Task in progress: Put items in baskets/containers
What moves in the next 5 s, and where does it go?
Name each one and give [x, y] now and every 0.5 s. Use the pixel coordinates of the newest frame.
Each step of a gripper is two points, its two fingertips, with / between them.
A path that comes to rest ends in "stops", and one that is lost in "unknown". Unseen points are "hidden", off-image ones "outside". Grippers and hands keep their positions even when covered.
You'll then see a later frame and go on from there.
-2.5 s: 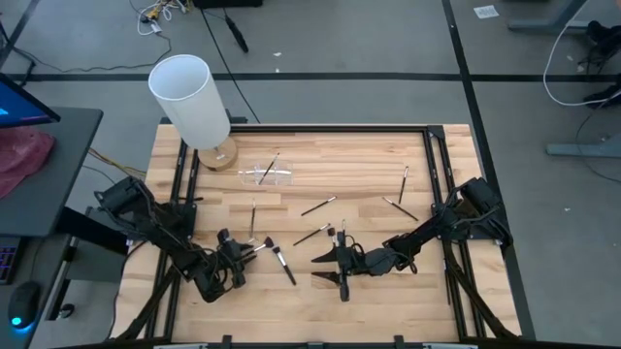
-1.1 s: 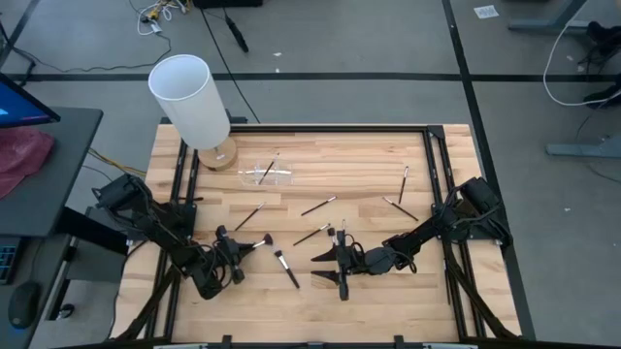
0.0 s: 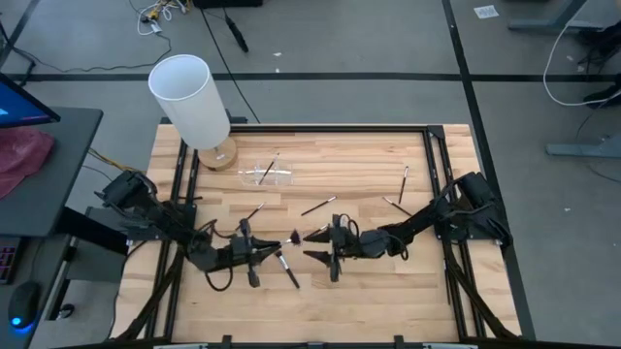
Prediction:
fan makeup brush: [278, 245] [284, 246] [290, 246] [302, 242] [312, 238] [312, 238] [304, 233] [298, 211] [293, 177] [290, 162] [288, 162]
robot's left gripper: [282, 244]/[282, 246] [294, 247]/[294, 249] [294, 247]/[294, 250] [292, 237]/[295, 251] [308, 231]/[311, 244] [311, 241]/[312, 243] [299, 229]/[299, 230] [306, 220]/[307, 221] [300, 164]/[301, 165] [292, 155]/[293, 156] [291, 157]/[292, 159]
robot's right gripper: [303, 251]/[304, 239] [297, 258]/[297, 243] [298, 250]/[298, 247] [305, 242]/[305, 241] [309, 239]/[309, 239] [309, 240]/[309, 238] [325, 240]/[328, 233] [332, 253]/[333, 246] stops

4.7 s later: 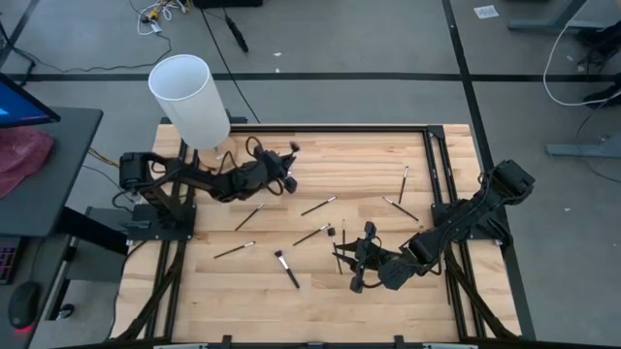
robot's left gripper: [294, 157]/[296, 158] [290, 159]/[291, 160] [287, 160]/[291, 164] [291, 162]/[295, 168] [290, 206]/[292, 213] [269, 255]/[269, 262] [244, 246]/[248, 260] [238, 240]/[241, 250] [240, 241]/[242, 247] [242, 243]/[242, 244] [246, 240]/[246, 241]

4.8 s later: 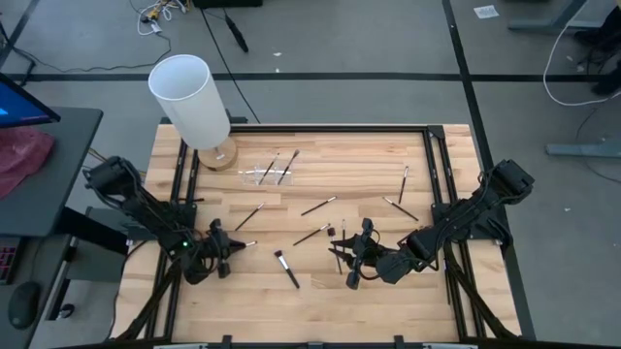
thin makeup brush: [236, 249] [238, 243] [245, 246] [261, 250] [279, 258] [284, 261] [286, 263] [291, 263] [298, 259] [300, 255] [299, 253]
robot's left gripper: [244, 243]/[244, 244] [247, 240]/[247, 241] [254, 242]/[254, 243] [270, 246]/[270, 247] [292, 261]/[292, 262] [294, 264]/[294, 265] [294, 264]/[294, 265] [294, 255]/[294, 264] [295, 250]/[295, 262] [296, 250]/[295, 260] [296, 254]/[296, 256]
robot's right gripper: [329, 248]/[331, 243] [329, 248]/[331, 243] [329, 249]/[331, 243] [307, 264]/[308, 258] [302, 265]/[302, 253] [300, 270]/[300, 259] [298, 268]/[298, 264] [299, 264]/[299, 264] [303, 258]/[303, 258] stops

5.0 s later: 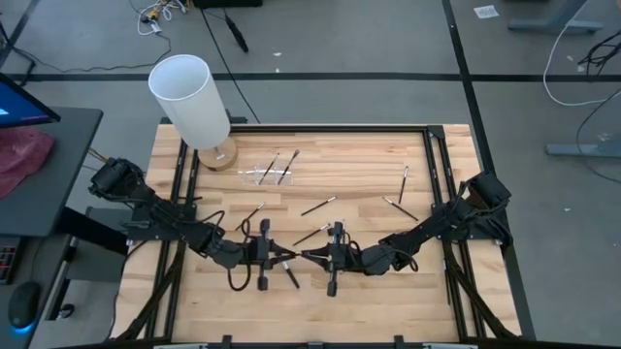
thin makeup brush: [300, 253] [294, 246] [277, 212] [260, 176] [253, 158] [255, 158] [256, 163] stops
robot's left gripper: [296, 253]/[296, 256] [294, 246]/[294, 247] [271, 187]/[271, 187] [254, 163]/[255, 163] [256, 156]/[256, 156] [256, 158]/[256, 159] [257, 160]/[260, 163] [256, 163]/[261, 168] stops
robot's right gripper: [301, 255]/[302, 255] [306, 252]/[307, 248] [313, 254]/[316, 246] stops

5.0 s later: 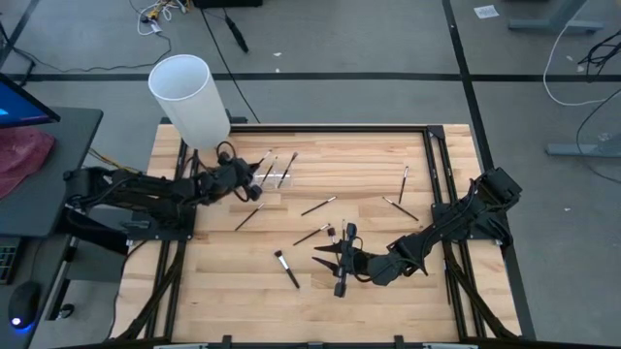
thin makeup brush: [258, 164] [269, 172] [271, 216] [277, 225] [279, 224] [283, 223] [286, 222] [277, 209] [250, 180] [246, 173] [247, 170]
robot's left gripper: [259, 165]/[260, 166] [272, 173]/[272, 174] [278, 216]/[278, 216] [284, 224]/[284, 224] [286, 222]/[286, 224] [291, 214]/[293, 226] [294, 219]/[294, 222] [282, 212]/[282, 213] [249, 171]/[249, 172] [245, 155]/[246, 155] [249, 158]/[251, 159]
robot's right gripper: [313, 257]/[315, 249] [310, 257]/[311, 248] [294, 224]/[297, 212] [290, 227]/[291, 215] [290, 222]/[291, 221] [287, 221]/[287, 221] [290, 220]/[290, 219] [298, 218]/[300, 210] [307, 242]/[309, 233] stops

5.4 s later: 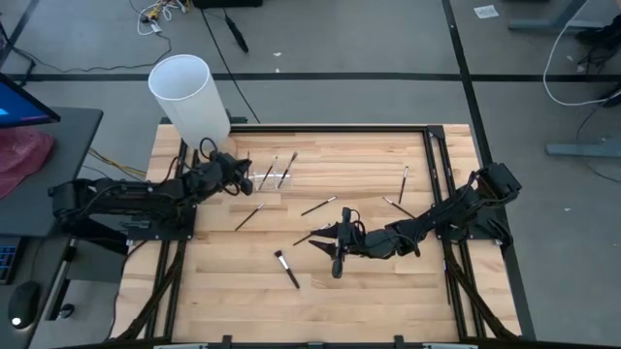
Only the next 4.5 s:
robot's left gripper: [250, 160]/[252, 162] [252, 159]/[257, 165] [266, 180]/[269, 186] [268, 243]/[269, 246] [266, 269]/[270, 275] [273, 261]/[283, 269] [278, 256]/[289, 263] [274, 256]/[286, 261] [274, 259]/[286, 264] [273, 267]/[278, 270]
robot's right gripper: [309, 241]/[311, 233] [309, 242]/[311, 234] [313, 243]/[314, 236] [315, 249]/[316, 241] [315, 248]/[316, 241] [324, 244]/[326, 237] [330, 245]/[332, 237] stops

